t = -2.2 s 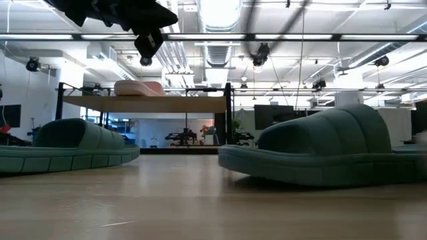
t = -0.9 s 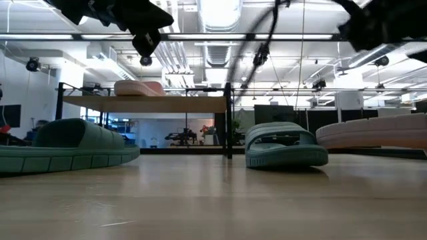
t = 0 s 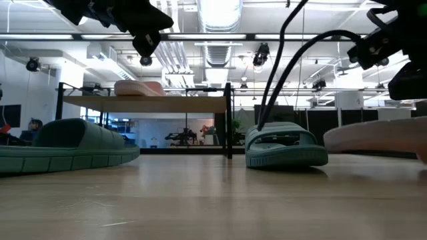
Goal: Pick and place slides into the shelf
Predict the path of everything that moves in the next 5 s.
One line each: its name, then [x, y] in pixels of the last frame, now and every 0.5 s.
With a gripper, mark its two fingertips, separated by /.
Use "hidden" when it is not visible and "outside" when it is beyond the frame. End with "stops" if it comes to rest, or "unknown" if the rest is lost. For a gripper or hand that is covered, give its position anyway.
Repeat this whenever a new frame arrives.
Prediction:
pink slide sandal: [394, 139] [395, 142] [394, 142] [390, 135] [385, 124] [360, 95] [271, 20] [238, 51] [264, 130] [347, 152] [360, 155]
robot's left gripper: [169, 19]/[169, 19] [167, 23]/[167, 23] [166, 24]/[166, 23] [166, 25]/[165, 25] [165, 26]/[165, 26] [166, 27]/[166, 26] [159, 36]/[159, 36] [139, 22]/[139, 22] [132, 27]/[132, 27] [135, 34]/[135, 34] [132, 26]/[131, 26]
robot's right gripper: outside outside outside outside/[425, 132] [424, 151]/outside [341, 79]/[354, 80] outside/[270, 11] [243, 67]/[252, 81] [248, 125]/[277, 147] [318, 74]/[347, 83] [356, 41]/[359, 69]

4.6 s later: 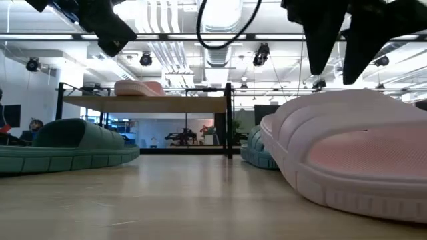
green slide sandal: [282, 147] [282, 147] [282, 147] [282, 147] [282, 147] hidden [274, 147] [274, 147] [290, 149] [306, 150] [315, 149]
pink slide sandal: [360, 155] [360, 155] [360, 156] [361, 155] [350, 158] [262, 156] [152, 147] [151, 149] [138, 155] [133, 160] [138, 162]
robot's left gripper: [134, 33]/[134, 32] [132, 27]/[132, 26] [131, 27]/[131, 27] [131, 27]/[131, 27] [130, 26]/[130, 26] [128, 29]/[128, 29] [125, 27]/[125, 27] [116, 25]/[116, 25] [115, 28]/[115, 27] [115, 28]/[115, 28] [101, 16]/[100, 16]
robot's right gripper: [322, 75]/[350, 84] [349, 57]/[352, 81] [339, 73]/[342, 104] [335, 86]/[342, 104] outside [297, 137]/[308, 150] [179, 106]/[192, 114] [219, 123]/[231, 125] [229, 153]/[242, 154] [261, 129]/[278, 138] [230, 50]/[245, 75]

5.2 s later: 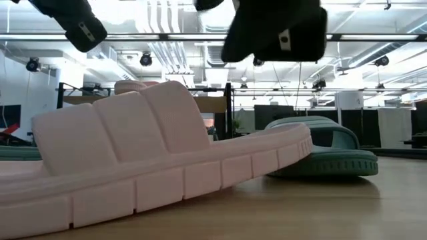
green slide sandal: [319, 149] [319, 149] [319, 149] [319, 149] [317, 148] [310, 148] stops
pink slide sandal: [140, 163] [137, 163] [121, 160] [131, 153] [202, 130] [209, 132] [208, 140] [203, 142] [199, 143] stops
robot's left gripper: [90, 9]/[90, 8] [53, 26]/[53, 26] [46, 41]/[45, 41] [39, 44]/[38, 44] [43, 47]/[43, 46] [43, 52]/[43, 51] [43, 52]/[43, 52] [44, 52]/[44, 52] [55, 56]/[54, 56] [62, 59]/[62, 58] [62, 59]/[62, 58]
robot's right gripper: [211, 12]/[230, 54] [161, 69]/[188, 99] [96, 62]/[133, 102] [82, 111]/[98, 124] [186, 106]/[186, 106] [177, 123]/[177, 123] [166, 121]/[179, 134] [155, 81]/[179, 94] [189, 103]/[188, 96] [181, 123]/[180, 109] [181, 129]/[178, 115]

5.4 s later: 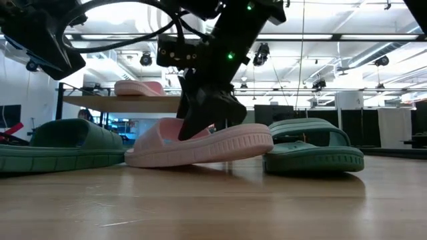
pink slide sandal: [199, 143] [196, 128] [183, 53] [183, 51] [186, 69] [184, 76] [182, 84] [181, 88] stops
robot's left gripper: [67, 60]/[66, 60] [67, 61]/[67, 60] [87, 49]/[86, 48] [96, 24]/[96, 23] [86, 5]/[86, 5] [80, 3]/[80, 3] [88, 0]/outside [87, 0]/outside [82, 3]/[82, 2] stops
robot's right gripper: [179, 139]/[177, 127] [179, 134]/[179, 134] [184, 65]/[184, 65] [197, 47]/[198, 47] [198, 81]/[198, 81] [191, 90]/[192, 90] [185, 89]/[188, 88] [179, 77]/[188, 77] [206, 85]/[212, 86] [202, 91]/[203, 91] [195, 98]/[195, 98]

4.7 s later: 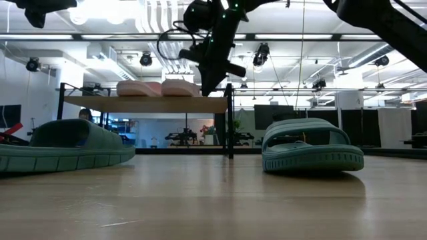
green slide sandal: [312, 147] [312, 147] [312, 147] [312, 147] [312, 147] [312, 147] [312, 147] [311, 149] [307, 132] [277, 115] [241, 124]
robot's left gripper: [80, 5]/[80, 4] [80, 5]/[80, 5] [80, 5]/[80, 5] [77, 12]/[77, 12] [76, 12]/[76, 12] [77, 13]/[77, 13] [78, 15]/[78, 15] [78, 16]/[78, 16] stops
robot's right gripper: [203, 96]/[203, 96] [194, 97]/[194, 97] [220, 75]/[220, 75] [273, 59]/[273, 59] [293, 103]/[293, 103] [282, 105]/[284, 109] [311, 110]/[313, 125] [319, 122]/[321, 138] [311, 101]/[311, 102] [236, 88]/[236, 88] [206, 112]/[208, 115]

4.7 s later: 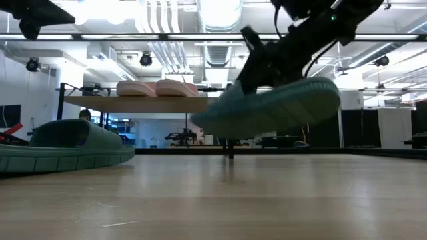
green slide sandal: [266, 109] [224, 134] [199, 149] [199, 149] [185, 148] [170, 147] stops
green slide sandal: [61, 149] [61, 149] [61, 149] [61, 149] [61, 149] [61, 149] [61, 149] [61, 149] [61, 149] [69, 149] [92, 148]
robot's left gripper: [77, 20]/[77, 20] [76, 17]/[76, 17] [76, 19]/[76, 18] [78, 35]/[78, 35] [79, 36]/[79, 35] [77, 38]/[77, 38] [61, 55]/[61, 55] [2, 13]/[2, 13] outside outside [35, 160]/[35, 160]
robot's right gripper: [231, 91]/[231, 92] [178, 113]/[182, 121] [162, 79]/[176, 98] [288, 113]/[292, 117] [251, 164]/[251, 164] [188, 137]/[188, 137] [231, 121]/[231, 121] [278, 105]/[278, 105] [287, 116]/[287, 116] [283, 114]/[283, 114] [277, 111]/[277, 111]

